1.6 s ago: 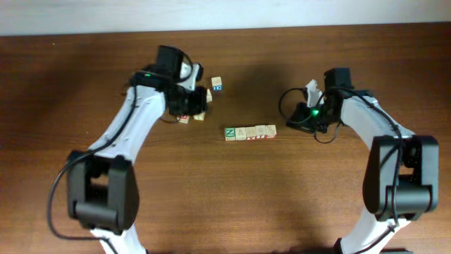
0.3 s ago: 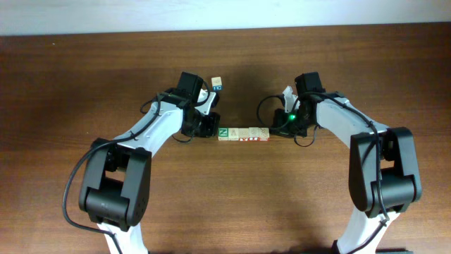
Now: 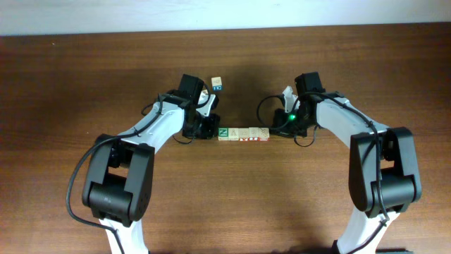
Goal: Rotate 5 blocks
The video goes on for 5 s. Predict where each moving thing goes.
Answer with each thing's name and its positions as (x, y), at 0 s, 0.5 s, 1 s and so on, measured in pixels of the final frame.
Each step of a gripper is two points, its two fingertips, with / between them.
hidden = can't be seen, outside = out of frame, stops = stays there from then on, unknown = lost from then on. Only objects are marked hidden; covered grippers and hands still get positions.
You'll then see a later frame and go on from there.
green N letter block: (223, 134) (223, 134) (223, 134) (223, 134) (223, 134) (223, 134) (220, 133) (217, 132) (215, 132) (213, 132) (211, 131)
pale A letter block: (233, 134) (233, 134) (233, 134) (233, 134) (233, 134) (232, 134) (229, 133) (226, 132) (225, 132) (222, 130) (219, 128)
red-sided wooden block: (244, 134) (244, 134) (244, 134) (244, 134) (244, 134) (243, 134) (240, 133) (237, 132) (235, 131) (231, 128) (227, 125)
red-sided wooden block: (254, 134) (254, 134) (254, 134) (254, 134) (254, 134) (253, 134) (250, 133) (247, 132) (245, 130) (242, 126) (236, 121)
red-sided wooden block: (264, 134) (264, 134) (264, 134) (264, 134) (264, 134) (263, 134) (260, 132) (257, 131) (256, 129) (252, 124) (245, 118)
robot's left gripper: (216, 134)/(216, 134) (214, 131)/(214, 131) (214, 132)/(214, 132) (217, 133)/(217, 133) (217, 133)/(217, 133) (217, 133)/(217, 133) (215, 133)/(215, 133) (211, 132)/(211, 132) (212, 133)/(212, 133) (209, 133)/(209, 133) (206, 133)/(206, 133)
robot's right gripper: (271, 131)/(271, 131) (279, 133)/(280, 133) (278, 132)/(279, 132) (278, 132)/(278, 132) (270, 132)/(270, 132) (269, 132)/(270, 132) (268, 131)/(268, 131) (263, 129)/(263, 129) (263, 127)/(263, 127) (257, 121)/(257, 121) (249, 114)/(249, 114)

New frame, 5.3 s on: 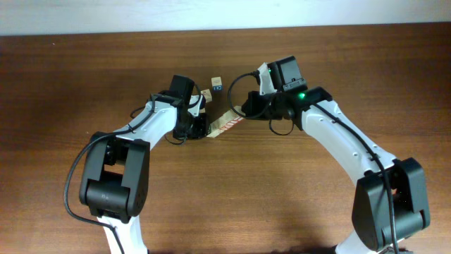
pale A letter block: (218, 127) (216, 127) (215, 127) (214, 128) (212, 128) (209, 129) (207, 130) stops
red-sided wooden block: (225, 123) (221, 123) (220, 122) (219, 123) (215, 124) (211, 125) (208, 126) (206, 126) (204, 125) stops
red-sided wooden block: (232, 118) (228, 117) (225, 117) (223, 118) (218, 119) (213, 121) (209, 122) (207, 121) (204, 121) stops
red-sided wooden block: (240, 114) (234, 112) (231, 112) (228, 112) (222, 114) (216, 116) (211, 118) (210, 117) (205, 116) (200, 114) (200, 114)
robot's left gripper: (206, 134)/(206, 134) (206, 134)/(206, 134) (205, 134)/(205, 134) (204, 135)/(204, 135) (200, 136)/(200, 136) (199, 136)/(199, 136) (199, 136)/(199, 136) (195, 135)/(195, 135) (195, 135)/(195, 135) (190, 133)/(190, 133) (187, 132)/(187, 132)
robot's right gripper: (242, 110)/(242, 110) (238, 109)/(238, 109) (235, 108)/(235, 108) (232, 109)/(232, 109) (228, 111)/(228, 111) (221, 113)/(221, 113) (214, 115)/(214, 115) (214, 114)/(214, 114) (211, 114)/(211, 114) (204, 118)/(204, 118) (205, 114)/(205, 114)

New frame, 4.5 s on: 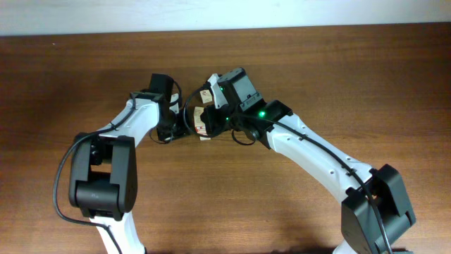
robot's left gripper: (189, 133)/(189, 133) (187, 132)/(187, 132) (169, 129)/(171, 128) (150, 129)/(175, 118) (122, 131)/(150, 118) stops
robot's right gripper: (203, 119)/(203, 119) (205, 113)/(205, 113) (203, 115)/(203, 115) (203, 115)/(203, 115) (202, 114)/(203, 114) (202, 116)/(203, 116) (203, 117)/(204, 117) (203, 116)/(204, 115) (202, 114)/(203, 113) (222, 119)/(245, 102) (302, 155)/(347, 132)

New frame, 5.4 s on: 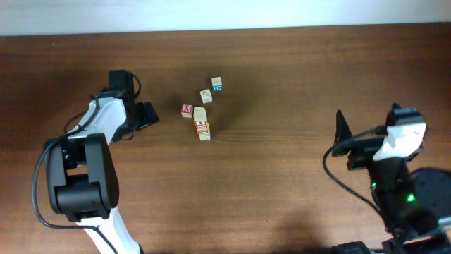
robot's left gripper: (122, 132)/(149, 119) (122, 132)/(149, 119) (122, 132)/(149, 119) (111, 118)/(141, 103) (112, 91)/(154, 94) (110, 152)/(152, 156) (108, 159)/(148, 161) stops
robot's right gripper: (337, 111)/(388, 103) (316, 152)/(355, 146) (310, 156)/(347, 149) stops

